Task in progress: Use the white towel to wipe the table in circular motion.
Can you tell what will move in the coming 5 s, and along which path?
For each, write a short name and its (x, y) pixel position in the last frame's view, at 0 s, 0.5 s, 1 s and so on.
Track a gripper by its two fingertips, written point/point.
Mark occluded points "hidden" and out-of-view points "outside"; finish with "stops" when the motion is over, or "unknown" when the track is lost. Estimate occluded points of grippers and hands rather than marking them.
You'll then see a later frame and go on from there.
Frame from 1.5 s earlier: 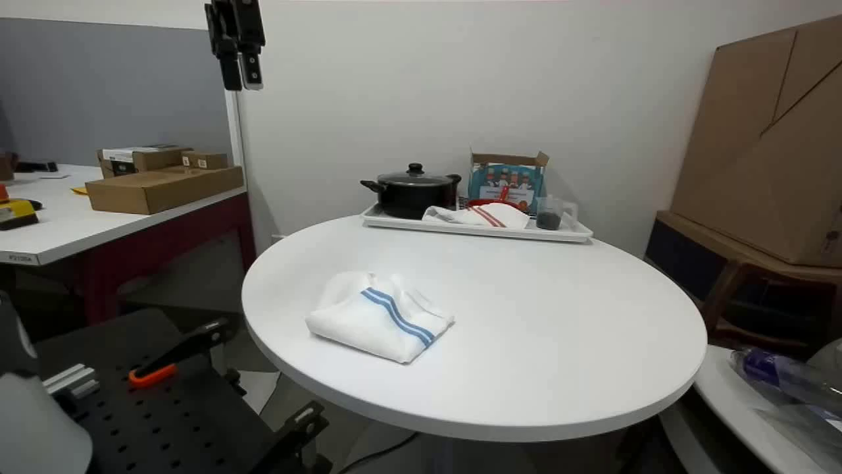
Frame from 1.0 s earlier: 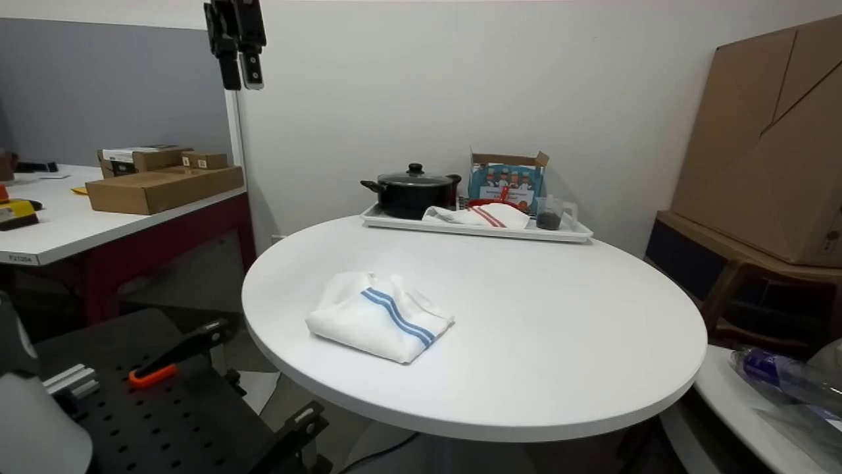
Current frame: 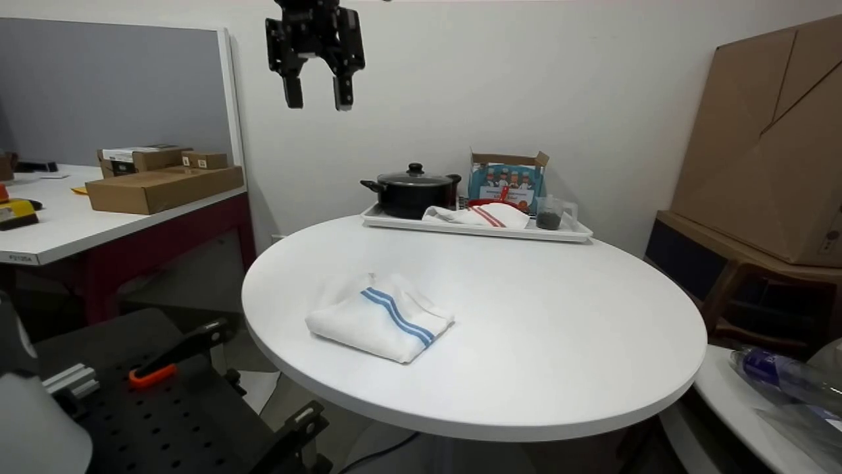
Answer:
white towel with blue stripes: (379, 316) (379, 316) (379, 316) (379, 316) (379, 316) (379, 316) (378, 317) (374, 319) (360, 310) (347, 301) (340, 299)
gripper: (345, 110)/(300, 109) (379, 156)/(332, 150) (392, 182)/(345, 178) (401, 211)/(356, 203) (396, 253)/(353, 241) (389, 283)/(345, 271) (388, 294)/(344, 283) (377, 314)/(350, 306) (354, 307)/(352, 307) (340, 301)/(335, 300) (341, 299)/(329, 296)

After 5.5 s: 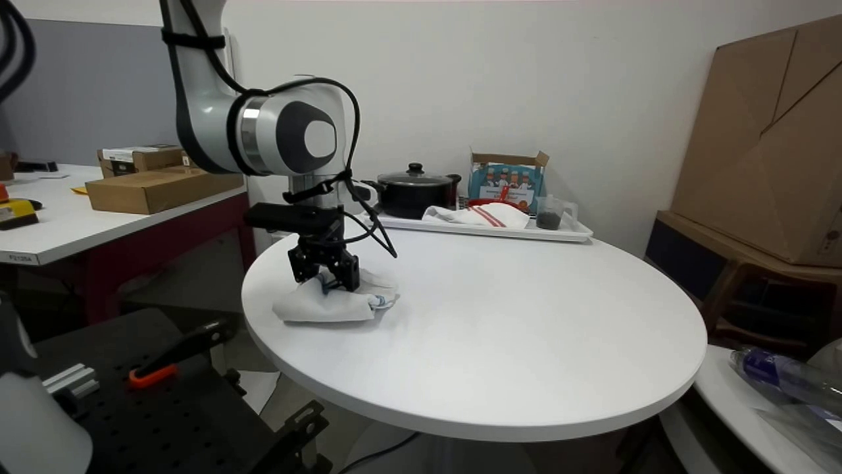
white towel with blue stripes: (334, 296) (334, 301) (334, 306) (327, 301) (343, 279) (418, 291) (370, 295) (322, 293) (396, 284) (430, 315) (357, 303)
gripper: (326, 300)/(326, 300) (335, 300)/(312, 295) (336, 297)/(326, 294) (326, 298)/(323, 297) (335, 272)/(332, 272) (414, 280)/(411, 279) (393, 312)/(390, 310) (301, 284)/(298, 283) (384, 274)/(382, 273) (430, 310)/(428, 309) (332, 296)/(329, 295)

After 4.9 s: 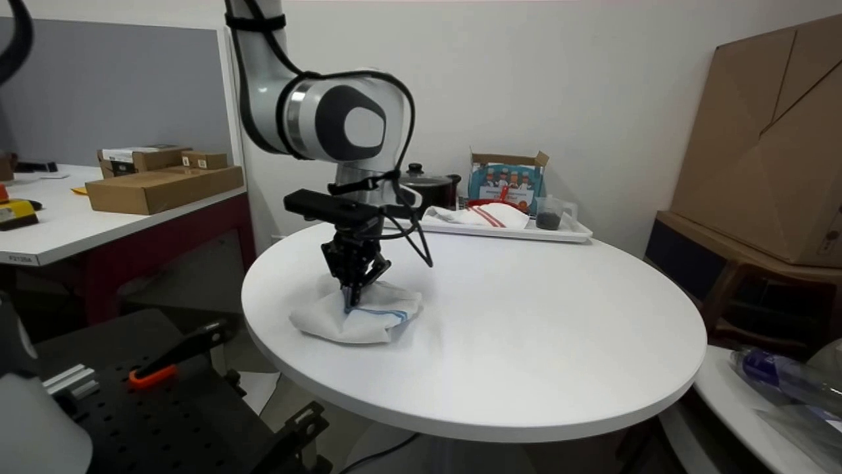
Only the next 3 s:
white towel with blue stripes: (355, 311) (361, 281) (433, 293) (374, 306) (382, 281) (394, 273) (403, 280)
gripper: (352, 305)/(349, 303) (349, 275)/(346, 274) (438, 289)/(435, 288) (364, 300)/(361, 299) (322, 268)/(319, 268) (405, 260)/(402, 259) (385, 273)/(372, 268)

